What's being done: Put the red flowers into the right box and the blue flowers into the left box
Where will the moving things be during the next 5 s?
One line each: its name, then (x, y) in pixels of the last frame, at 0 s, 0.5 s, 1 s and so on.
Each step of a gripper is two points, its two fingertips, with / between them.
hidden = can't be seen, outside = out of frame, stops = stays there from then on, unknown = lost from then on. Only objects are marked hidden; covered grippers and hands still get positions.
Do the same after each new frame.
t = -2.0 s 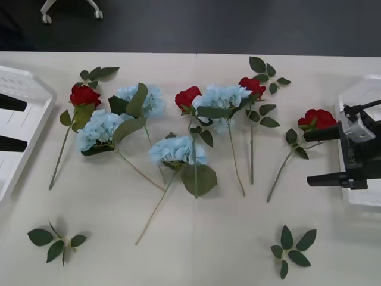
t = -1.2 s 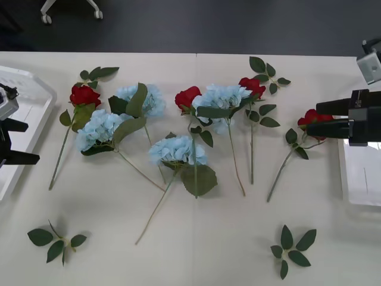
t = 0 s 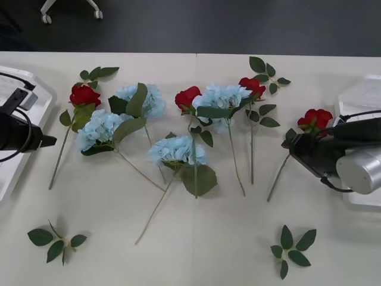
red rose: (306, 138) (306, 138) (306, 140) (312, 131) (350, 105) hidden hidden hidden hidden hidden (380, 126)
red rose: (77, 119) (77, 119) (77, 119) (77, 119) (79, 119) (75, 95) (55, 70) (71, 60) (104, 63) (142, 59) (180, 56)
robot's left gripper: (53, 140)/(25, 126) (71, 132)/(41, 122) (78, 134)/(49, 126) (88, 139)/(60, 131) (78, 137)/(74, 135) (76, 118)/(76, 118) (57, 90)/(57, 90) (81, 95)/(81, 94) (109, 98)/(109, 97) (159, 91)/(159, 90) (184, 97)/(184, 96)
robot's right gripper: (285, 145)/(308, 164) (289, 138)/(311, 157) (294, 145)/(300, 150) (295, 148)/(295, 148) (344, 115)/(345, 116) outside outside outside outside outside (369, 95)/outside

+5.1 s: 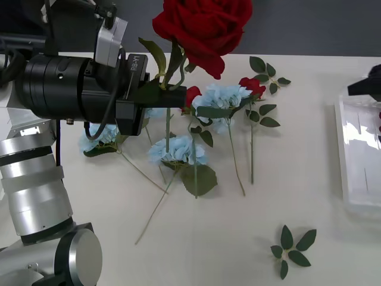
red rose: (188, 55) (188, 55) (188, 55) (188, 55) (188, 55) (188, 55) (198, 50) (225, 39) (252, 28) (268, 21) hidden
robot's left gripper: (184, 97)/(184, 96) (184, 97)/(184, 96) (184, 97)/(184, 96) (184, 97)/(184, 96) (184, 97)/(184, 96) (184, 97)/(184, 96) (184, 97)/(184, 96) (184, 104)/(185, 90) (182, 122)/(186, 75) (183, 120)/(183, 77) (152, 111)/(142, 82)
robot's right gripper: (351, 89)/outside (285, 108)/(308, 93) (249, 156)/(267, 131) (186, 171)/(204, 141) (156, 159)/(177, 131) (144, 144)/(167, 115) (155, 130)/(158, 127) (160, 118)/(160, 118) (184, 112)/(184, 111) (259, 79)/(260, 79) (353, 73)/(353, 73)

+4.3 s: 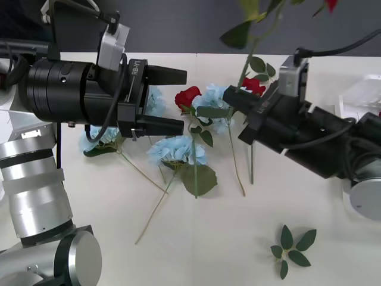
blue hydrangea: (113, 139) (113, 139) (113, 139) (113, 139) (113, 139) (113, 139) (113, 139) (113, 139) (115, 141) (119, 135) (109, 113)
blue hydrangea: (141, 110) (141, 110) (141, 110) (141, 110) (141, 110) (141, 110) (141, 110) (141, 110) (141, 110) (143, 107) (147, 106)
robot's left gripper: (182, 124)/(185, 79) (170, 110)/(166, 73) (139, 116)/(121, 104) (136, 121)/(109, 127) (139, 128)/(110, 146) (133, 140)/(104, 158) (129, 152)/(100, 169) (140, 154)/(112, 171) (134, 164)/(123, 171) (132, 158)/(132, 158) (115, 145)/(115, 146)
robot's right gripper: (225, 91)/(225, 90) (329, 69)/(330, 69) outside outside outside outside outside outside (319, 143)/(341, 149) (260, 137)/(279, 144) (247, 126)/(263, 134)

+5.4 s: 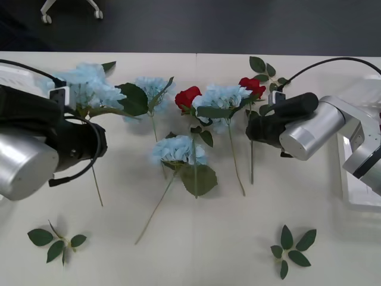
red rose: (255, 113) (256, 113) (256, 113) (256, 114) (262, 109) (284, 91) (329, 58) (366, 33) hidden hidden hidden
blue hydrangea: (88, 106) (17, 80) hidden hidden hidden (12, 113) (12, 113) hidden (12, 113) stops
blue hydrangea: (223, 114) (223, 114) (223, 114) (223, 114) (224, 114) (228, 113) (232, 114) stops
robot's left gripper: (92, 144)/(92, 144) (15, 120)/(15, 120) outside outside outside outside (67, 115)/(32, 120) (119, 122)/(84, 128) (144, 123)/(110, 128) (161, 128)/(130, 133) (167, 133)/(137, 136)
robot's right gripper: (248, 130)/(264, 134) (251, 133)/(268, 136) (247, 134)/(263, 136) (252, 136)/(255, 136) (253, 134)/(254, 134) (282, 109)/(282, 109) (341, 85)/(341, 85) outside outside outside outside

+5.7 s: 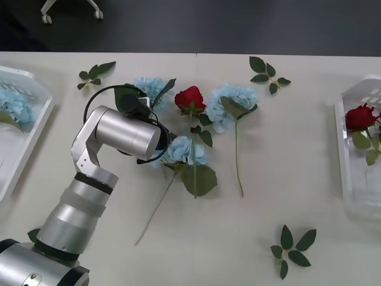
blue hydrangea: (146, 106) (147, 107) (151, 99) (98, 87) (46, 74) (4, 64) hidden hidden hidden hidden hidden
blue hydrangea: (232, 114) (232, 114) (232, 114) (232, 114) (232, 114) (231, 114) (229, 113) (229, 113) (231, 112) (240, 104) (269, 70)
robot's left gripper: (168, 138)/(139, 140) (160, 142)/(152, 142) (156, 136)/(156, 136) (111, 108)/(111, 108) (27, 123)/(27, 123) outside outside outside outside outside (56, 153)/(25, 136)
robot's right gripper: outside outside (340, 132)/(365, 135) (263, 135)/(284, 136) (235, 149)/(259, 150) (229, 146)/(257, 147) (221, 142)/(248, 140) (227, 138)/(247, 138) (237, 138)/(239, 138) (240, 138)/(240, 138) (271, 102)/(272, 102)

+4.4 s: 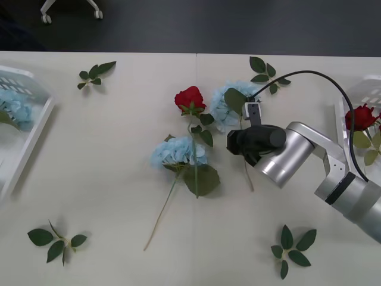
blue hydrangea: (235, 111) (264, 76) (287, 43) (262, 37) (186, 80) (140, 54) (100, 56) (69, 59) (61, 57) (65, 54) (74, 43)
robot's left gripper: outside (41, 147)/(8, 134) (107, 156)/(78, 143) (121, 158)/(102, 135) (107, 149)/(98, 117) (91, 162)/(93, 126) (99, 164)/(104, 130) (130, 159)/(132, 128) (138, 148)/(139, 138) (138, 142)/(138, 142) (138, 142)/(138, 142)
robot's right gripper: (238, 138)/(238, 138) (264, 108)/(265, 108) (301, 82)/(301, 82) (268, 83)/(268, 83) (195, 121)/(195, 121) (155, 100)/(155, 100) (121, 99)/(122, 99) (97, 101)/(97, 101) (90, 100)/(91, 100) (90, 100)/(95, 95) (86, 97)/(117, 71)

